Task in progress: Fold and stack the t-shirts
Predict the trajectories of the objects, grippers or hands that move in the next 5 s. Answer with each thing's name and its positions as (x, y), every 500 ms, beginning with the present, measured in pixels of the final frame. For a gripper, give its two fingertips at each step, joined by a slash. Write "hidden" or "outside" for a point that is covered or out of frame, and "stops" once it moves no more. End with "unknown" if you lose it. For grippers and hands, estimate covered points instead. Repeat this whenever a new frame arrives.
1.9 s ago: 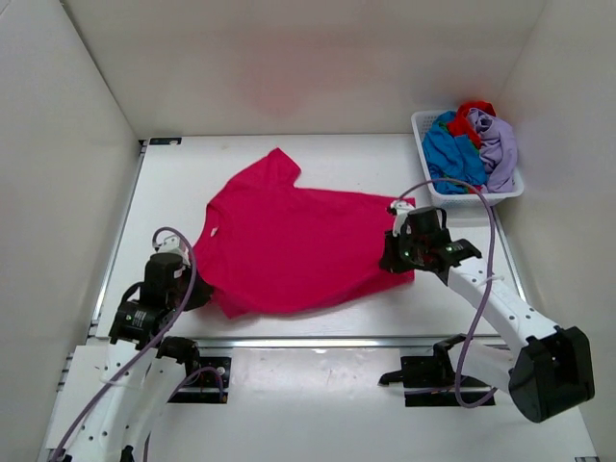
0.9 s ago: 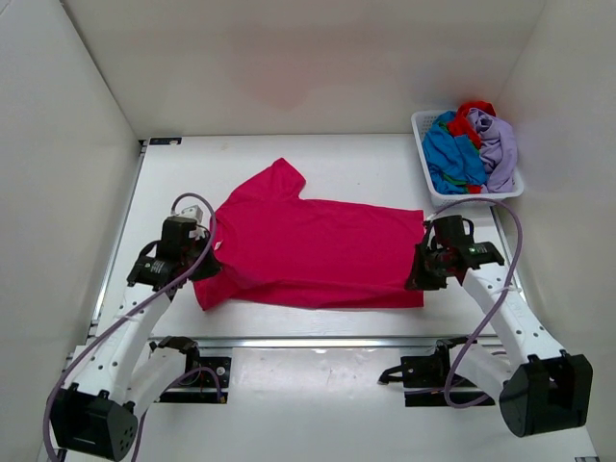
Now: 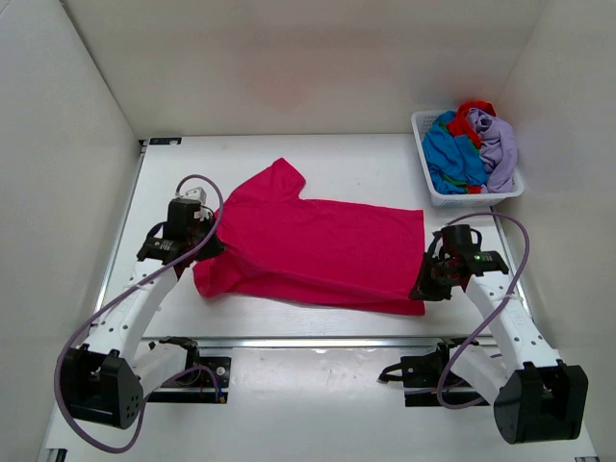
robot's left gripper: (222, 245)/(222, 245) (224, 243)/(224, 243) (222, 238)/(231, 235) (215, 227)/(236, 223) (208, 256)/(227, 255) (221, 267)/(224, 267) (224, 244)/(225, 244) (208, 238)/(225, 239) (209, 260)/(225, 260) (224, 232)/(236, 231) (216, 285)/(225, 284)
robot's right gripper: (411, 295)/(411, 295) (404, 286)/(414, 290) (405, 279)/(419, 284) (406, 278)/(419, 283) (403, 277)/(416, 282) (404, 277)/(416, 281) (403, 276)/(415, 280) (400, 279)/(412, 282) (400, 277)/(414, 280) (385, 258)/(401, 261) (381, 272)/(396, 275)

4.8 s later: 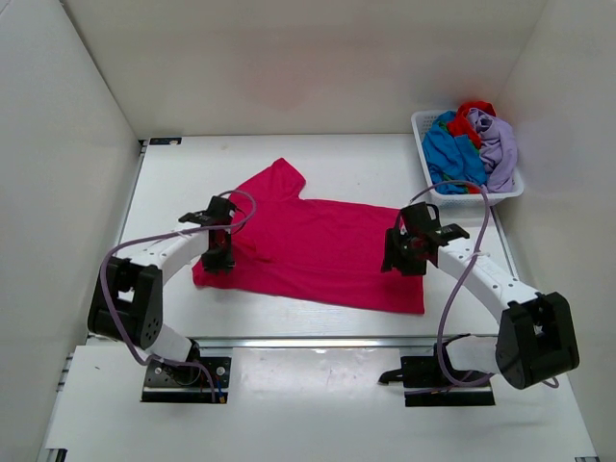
robot's left gripper: (217, 272)/(227, 271) (217, 290)/(224, 289) (224, 303)/(228, 303) (218, 274)/(220, 274) (213, 286)/(214, 285) (216, 290)/(216, 290) (216, 296)/(216, 296) (213, 205)/(219, 202) (254, 160)/(267, 158) (247, 158)/(262, 155) (249, 169)/(270, 167)
robot's right gripper: (383, 270)/(398, 272) (381, 274)/(396, 276) (383, 278)/(398, 281) (382, 277)/(398, 279) (382, 275)/(398, 278) (386, 278)/(403, 280) (385, 264)/(402, 267) (390, 229)/(408, 233) (387, 209)/(405, 215) (389, 205)/(407, 212) (391, 204)/(411, 212)

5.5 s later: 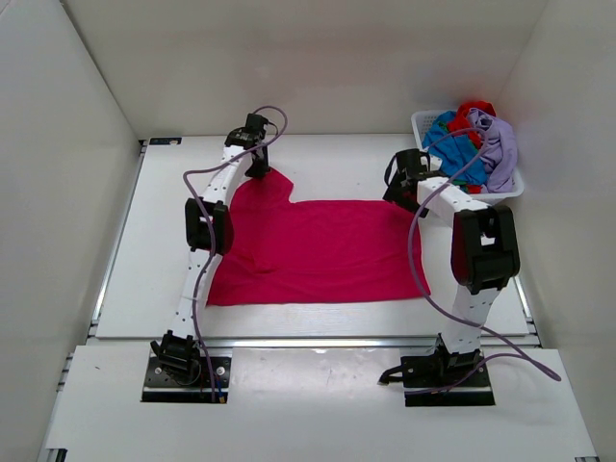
crimson t-shirt: (301, 246) (301, 246) (301, 246) (301, 246) (301, 246) (301, 245) (303, 246) (308, 253) (311, 260) (312, 265) (312, 266)
robot's left gripper: (261, 175)/(261, 175) (257, 167)/(257, 167) (251, 163)/(262, 162) (253, 166)/(269, 165) (264, 166)/(264, 166) (256, 167)/(256, 167) (244, 152)/(244, 152) (235, 230)/(235, 230) (227, 224)/(227, 224) (221, 245)/(221, 245) (223, 263)/(223, 263)
robot's right gripper: (394, 201)/(414, 210) (395, 194)/(413, 203) (394, 193)/(412, 201) (394, 193)/(412, 201) (396, 197)/(411, 204) (404, 203)/(404, 203) (404, 207)/(404, 207) (405, 213)/(405, 213) (408, 217)/(408, 217) (409, 225)/(409, 225) (408, 239)/(408, 239)

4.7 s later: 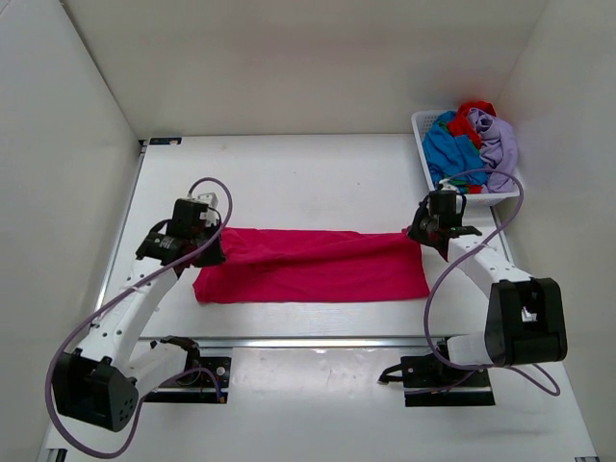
crimson t-shirt: (312, 266) (312, 266) (312, 267) (312, 266) (312, 263) (312, 258) (312, 248) (303, 245) (294, 242) stops
robot's left gripper: (223, 257)/(223, 257) (224, 268)/(224, 268) (222, 282)/(223, 282) (218, 280)/(235, 277) (229, 278)/(243, 275) (233, 258)/(245, 255) (260, 196)/(269, 196) (271, 160)/(280, 161) (265, 164)/(275, 164) (231, 136)/(243, 135) (240, 289)/(253, 289)
robot's right gripper: (409, 230)/(409, 230) (409, 239)/(409, 239) (410, 243)/(417, 247) (405, 243)/(417, 247) (390, 252)/(403, 253) (382, 260)/(395, 261) (353, 294)/(365, 293) (313, 305)/(325, 302) (293, 305)/(307, 301) (298, 311)/(315, 304) (350, 293)/(366, 290)

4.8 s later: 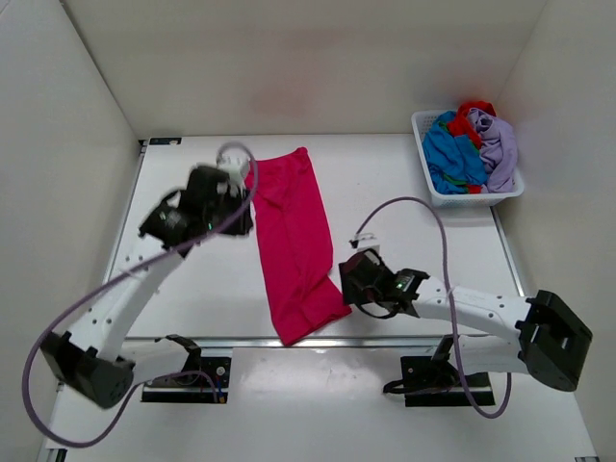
crimson t-shirt: (294, 242) (294, 242) (294, 242) (294, 242) (293, 242) (292, 232) (291, 223) (291, 222) stops
robot's left gripper: (239, 221)/(252, 223) (264, 306)/(278, 307) (278, 337)/(292, 339) (283, 340)/(285, 340) (274, 335)/(274, 335) (272, 312)/(272, 312) (264, 275)/(264, 275) (262, 260)/(262, 260) (261, 255)/(261, 255) (263, 246)/(266, 245) (255, 215)/(267, 209)
robot's right gripper: (344, 293)/(360, 290) (350, 302)/(365, 299) (347, 304)/(362, 301) (345, 308)/(345, 308) (345, 330)/(345, 330) (343, 304)/(343, 304) (335, 254)/(335, 254) (329, 232)/(329, 232) (326, 226)/(326, 226) (326, 220)/(326, 220) (323, 210)/(337, 209)

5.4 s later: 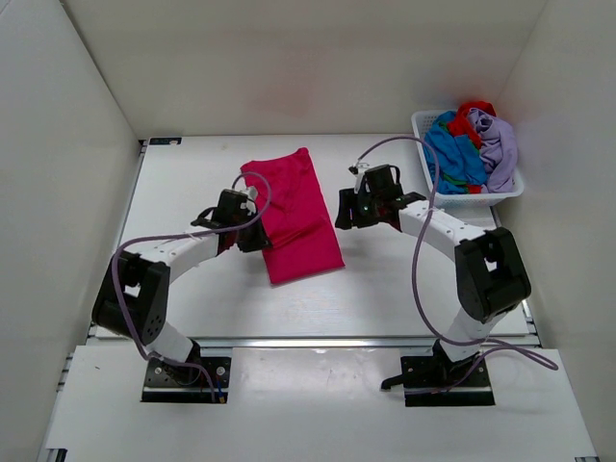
crimson t-shirt: (292, 218) (292, 218) (292, 218) (292, 218) (292, 218) (290, 221) (293, 245) (295, 247) (297, 241) (299, 238) (298, 236)
robot's left gripper: (270, 244)/(272, 244) (269, 239)/(273, 238) (270, 254)/(277, 254) (264, 280)/(280, 278) (274, 280)/(284, 276) (276, 282)/(276, 282) (256, 306)/(256, 306) (253, 294)/(253, 294) (255, 248)/(255, 248) (260, 229)/(260, 229) (258, 215)/(258, 215)
robot's right gripper: (337, 224)/(349, 222) (342, 236)/(355, 234) (341, 258)/(353, 253) (340, 260)/(350, 257) (337, 266)/(346, 264) (338, 270)/(338, 270) (335, 303)/(335, 303) (340, 296)/(340, 296) (343, 240)/(343, 240) (340, 216)/(340, 216) (335, 202)/(335, 202)

